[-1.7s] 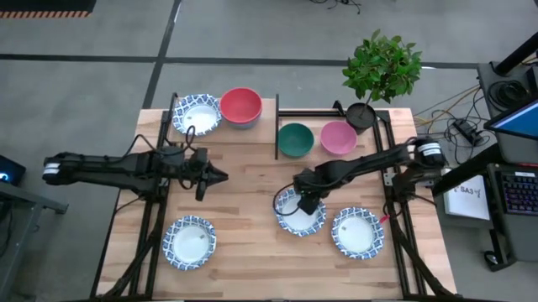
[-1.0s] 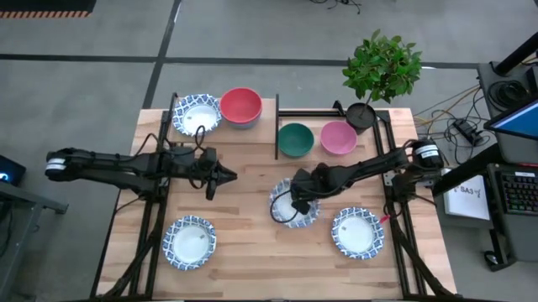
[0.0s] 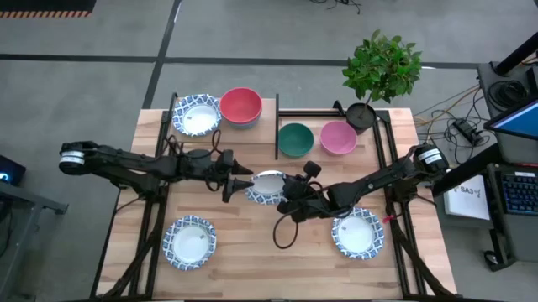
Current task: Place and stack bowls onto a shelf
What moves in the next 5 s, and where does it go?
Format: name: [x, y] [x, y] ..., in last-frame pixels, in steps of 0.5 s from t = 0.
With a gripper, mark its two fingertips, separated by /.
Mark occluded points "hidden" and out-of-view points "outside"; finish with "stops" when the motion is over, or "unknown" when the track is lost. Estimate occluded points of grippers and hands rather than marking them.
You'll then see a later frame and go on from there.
blue patterned paper bowl: [269, 188] [251, 168] [232, 148] [214, 128] [188, 103] [187, 102] [190, 104] stops
robot's left gripper: [254, 174]/[255, 184] [257, 177]/[257, 177] [254, 167]/[254, 167] [195, 111]/[195, 111] [156, 84]/[156, 84] [177, 88]/[177, 88] [179, 89]/[181, 90] [168, 83]/[174, 88] [188, 130]/[190, 136] [183, 131]/[183, 137] [183, 128]/[183, 134]
robot's right gripper: [282, 175]/[282, 175] [279, 175]/[279, 174] [281, 168]/[287, 161] [293, 168]/[301, 159] [292, 176]/[299, 167] stops

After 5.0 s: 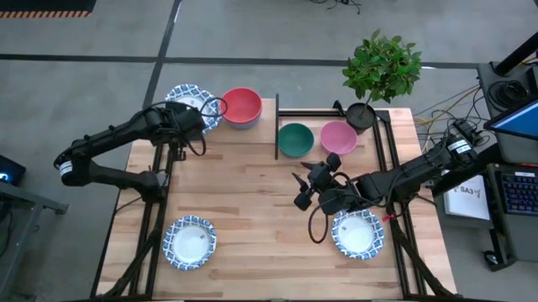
robot's left gripper: [183, 128]/[183, 134] [185, 122]/[185, 128] [185, 123]/[186, 129] [185, 123]/[185, 129] [187, 127]/[187, 129] [188, 123]/[188, 123] [195, 117]/[195, 118] [193, 120]/[193, 121] [199, 122]/[202, 128] [215, 150]/[216, 156] [219, 153]/[220, 160]
robot's right gripper: [292, 173]/[300, 164] [292, 173]/[300, 164] [292, 173]/[300, 164] [292, 173]/[300, 164] [293, 173]/[300, 164] [293, 173]/[300, 164] [293, 173]/[300, 164] [292, 173]/[300, 164] [293, 173]/[300, 164] [290, 174]/[296, 165] [298, 161]/[300, 151]

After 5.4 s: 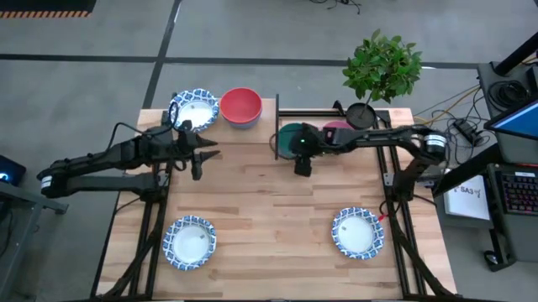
green bowl: [295, 140] [295, 140] [297, 147] [302, 146] [276, 117] [250, 89] [244, 94] [242, 104] stops
robot's left gripper: [218, 144]/[220, 150] [215, 148]/[216, 154] [213, 146]/[214, 152] [214, 152]/[214, 159] [192, 144]/[192, 151] [174, 143]/[175, 151] stops
robot's right gripper: [291, 157]/[293, 148] [288, 159]/[289, 155] [288, 162]/[288, 162] [292, 167]/[292, 167] [265, 121]/[265, 121] [246, 111]/[246, 111] [240, 115]/[240, 115] [238, 116]/[239, 112] [228, 107]/[229, 104] [217, 106]/[217, 106] [219, 108]/[219, 108]

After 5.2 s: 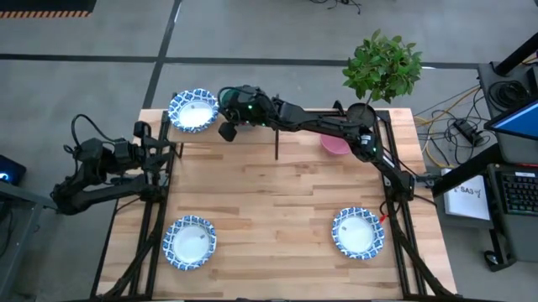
blue patterned paper bowl: [357, 233] [357, 233] [357, 233] [357, 233] [357, 233] [357, 233] [355, 232] [314, 233] [251, 164] [214, 115] [195, 96]
robot's left gripper: [174, 143]/[175, 151] [174, 143]/[175, 151] [177, 143]/[178, 151] [202, 146]/[203, 153] [208, 145]/[208, 152] [204, 146]/[204, 153] [204, 146]/[204, 153] [204, 145]/[204, 153] [199, 143]/[199, 150] [173, 142]/[173, 149] [172, 142]/[172, 150]
robot's right gripper: [219, 109]/[219, 109] [220, 105]/[220, 105] [244, 127]/[244, 127] [275, 159]/[275, 159] [307, 210]/[309, 209] [329, 233]/[339, 231] [328, 232]/[337, 229] [309, 242]/[309, 242] [247, 188]/[247, 188] [224, 130]/[224, 130] [200, 119]/[200, 119]

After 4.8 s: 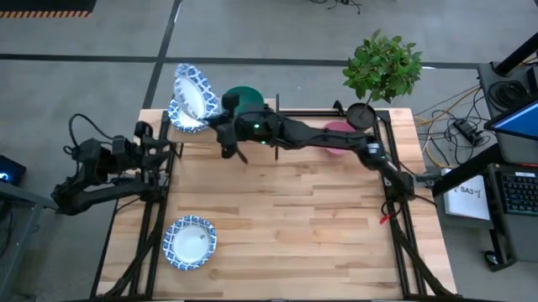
blue patterned paper bowl: [197, 93] [193, 101] [191, 110] [191, 111] [191, 111] [191, 111] [191, 110] stops
robot's left gripper: [172, 142]/[172, 150] [170, 144]/[170, 152] [170, 144]/[170, 152] [170, 144]/[170, 152] [194, 135]/[194, 136] [201, 123]/[201, 123] [202, 123]/[202, 123] [202, 118]/[202, 118] [200, 114]/[200, 114] [207, 121]/[207, 121] [220, 158]/[220, 158]
robot's right gripper: [206, 119]/[206, 119] [199, 120]/[199, 120] [201, 121]/[200, 117] [201, 122]/[201, 117] [215, 132]/[215, 132] [241, 161]/[241, 161] [257, 175]/[257, 175] [269, 177]/[269, 176] [272, 179]/[272, 179] [273, 181]/[273, 181] [285, 181]/[285, 181]

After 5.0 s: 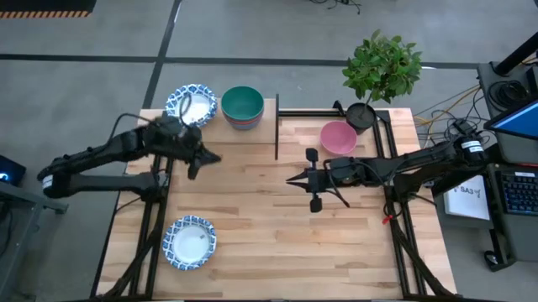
pink bowl: [339, 138] [339, 138] [339, 138] [338, 138] [336, 141] [305, 109] [270, 94] [248, 91] [242, 99] stops
robot's left gripper: [220, 158]/[220, 158] [230, 183]/[230, 183] [231, 183]/[231, 183] [230, 183]/[230, 183] [229, 181]/[229, 181] [220, 165]/[220, 165] [214, 163]/[214, 163] [213, 163]/[213, 163] [213, 163]/[213, 163] [212, 168]/[212, 168] [216, 187]/[216, 187]
robot's right gripper: [285, 181]/[285, 181] [299, 157]/[299, 157] [320, 144]/[321, 144] [313, 142]/[319, 139] [318, 146]/[318, 146] [293, 128]/[293, 128] [262, 116]/[262, 116] [239, 116]/[239, 116] [238, 115]/[240, 108] [245, 136]/[246, 128] [268, 170]/[268, 162]

